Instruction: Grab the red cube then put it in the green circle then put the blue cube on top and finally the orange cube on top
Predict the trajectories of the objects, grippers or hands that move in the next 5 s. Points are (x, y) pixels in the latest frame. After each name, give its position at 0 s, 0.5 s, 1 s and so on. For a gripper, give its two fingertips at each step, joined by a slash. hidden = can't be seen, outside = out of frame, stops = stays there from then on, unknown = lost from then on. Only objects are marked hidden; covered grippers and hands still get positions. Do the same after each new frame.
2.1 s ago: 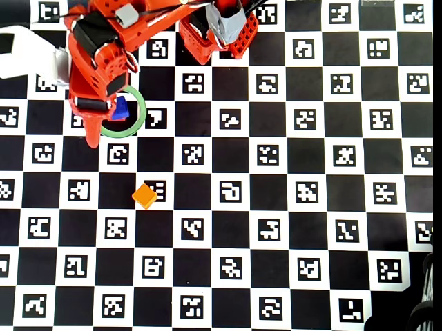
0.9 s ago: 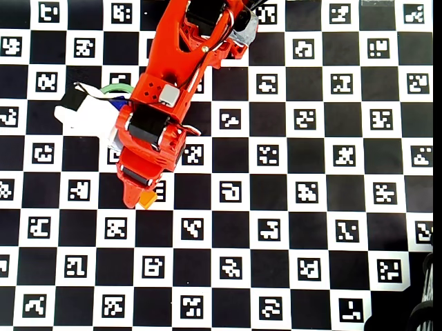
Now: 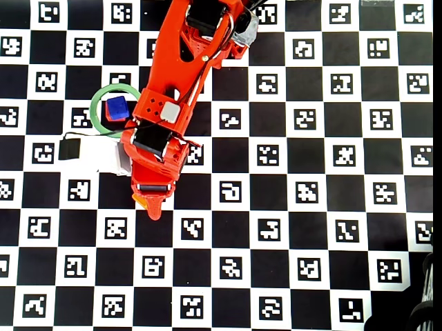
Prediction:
orange cube: (145, 197) hidden hidden hidden hidden (145, 197) (145, 197) (146, 196) (147, 194) (146, 189) (133, 166)
red robot gripper: (155, 219)/(155, 179) (148, 224)/(151, 183) (143, 224)/(148, 184) (137, 221)/(148, 184) (131, 218)/(149, 184) (126, 218)/(150, 186) (124, 218)/(150, 186) (129, 214)/(150, 186) (136, 206)/(151, 186) (139, 199)/(150, 181) (124, 177)/(137, 157)

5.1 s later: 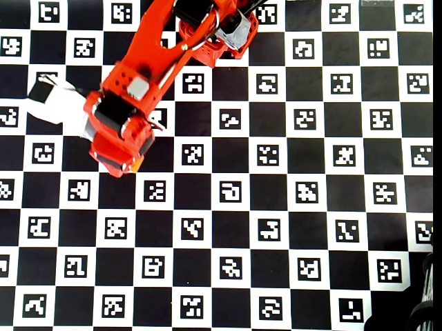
orange cube: (131, 161) (112, 132) (103, 105) (109, 95) (115, 94) (111, 99) (107, 102) (108, 101) (113, 101) stops
red robot gripper: (121, 172)/(133, 152) (104, 146)/(110, 121) (97, 122)/(102, 96) (106, 113)/(106, 87) (111, 113)/(111, 87) (107, 117)/(108, 91) (102, 119)/(105, 94) (103, 119)/(106, 93) (108, 119)/(110, 93) stops

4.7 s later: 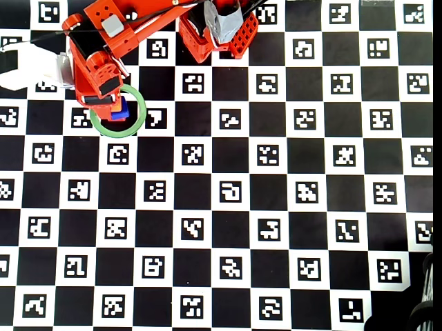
red robot gripper: (105, 118)/(108, 92) (108, 118)/(110, 92) (108, 119)/(111, 92) (109, 123)/(111, 92) (110, 127)/(112, 92) (111, 131)/(112, 92) (104, 130)/(105, 88) (107, 127)/(109, 99) (129, 136)/(132, 124) (168, 153)/(167, 146) (194, 152)/(188, 149)

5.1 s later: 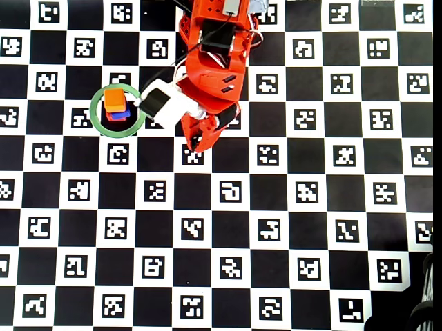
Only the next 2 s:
red robot gripper: (198, 152)/(191, 149) (215, 141)/(208, 137) (215, 130)/(209, 131) (217, 119)/(211, 120) (220, 116)/(214, 118)

